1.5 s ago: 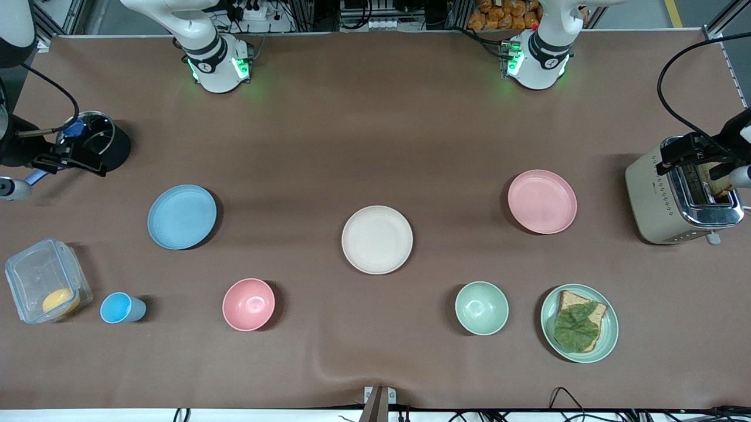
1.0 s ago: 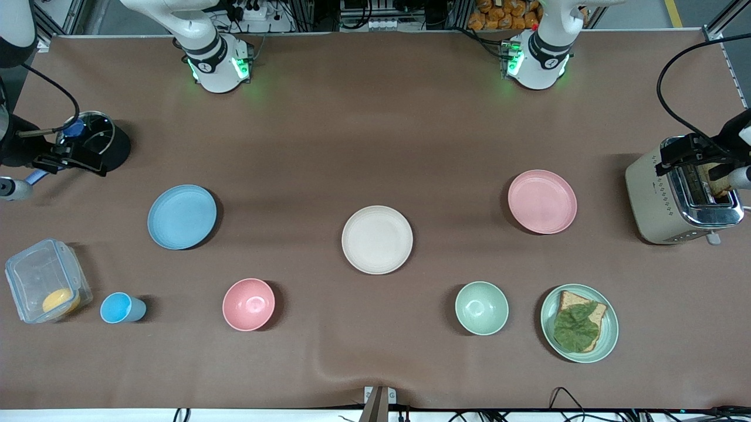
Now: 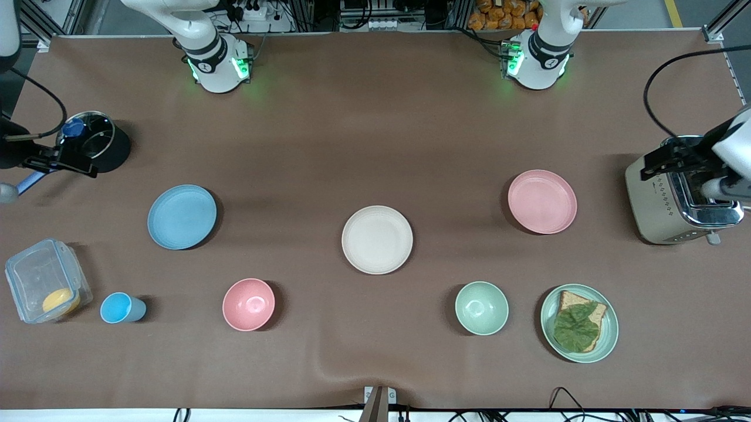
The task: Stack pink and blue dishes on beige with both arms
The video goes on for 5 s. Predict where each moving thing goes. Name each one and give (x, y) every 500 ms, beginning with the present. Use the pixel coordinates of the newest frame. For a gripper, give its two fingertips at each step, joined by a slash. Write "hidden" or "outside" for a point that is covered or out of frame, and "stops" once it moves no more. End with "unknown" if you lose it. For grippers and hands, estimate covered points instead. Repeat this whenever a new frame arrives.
pink plate: (542, 202) (542, 202) (542, 202) (542, 202) (542, 202) (540, 203) (541, 211) (524, 219) (462, 235) (404, 235) (380, 239)
robot's left gripper: (644, 176)/(691, 181) (582, 202)/(621, 209) (564, 211)/(597, 215) (564, 210)/(594, 211) (562, 206)/(580, 206) (564, 205)/(571, 205) (574, 210)/(575, 210) (564, 221)/(565, 222) (485, 236)/(487, 236) (424, 227)/(426, 226) (412, 231)/(415, 230)
robot's right gripper: (52, 169)/(95, 173) (63, 192)/(99, 187) (108, 214)/(134, 210) (140, 221)/(160, 216) (145, 221)/(163, 217) (160, 218)/(165, 217) stops

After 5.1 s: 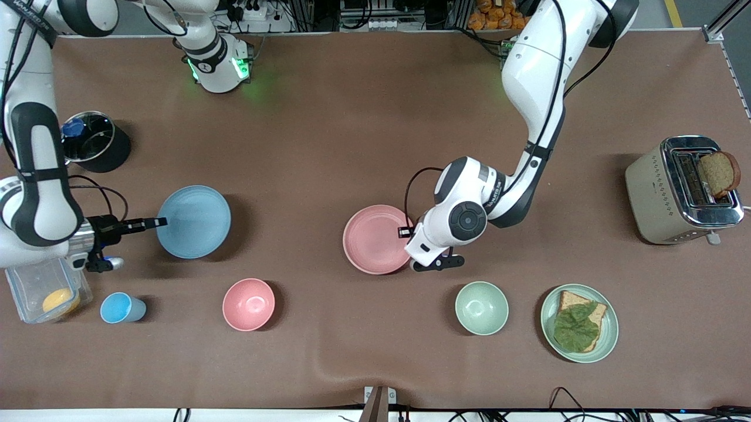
blue plate: (194, 222) (254, 227) (314, 232) (374, 238) stops
robot's left gripper: (409, 233)/(415, 232) (429, 253)/(461, 251) (526, 249)/(565, 253) (607, 200)/(653, 202) (618, 167)/(663, 169) (620, 168)/(665, 172) stops
robot's right gripper: (165, 220)/(166, 220) (230, 223)/(231, 223) (317, 228)/(318, 229) (348, 223)/(349, 224) (340, 225)/(353, 228) (318, 234)/(345, 242) (232, 252)/(260, 255) (141, 256)/(174, 252) (69, 211)/(112, 206) (59, 166)/(103, 169) (60, 167)/(104, 171)

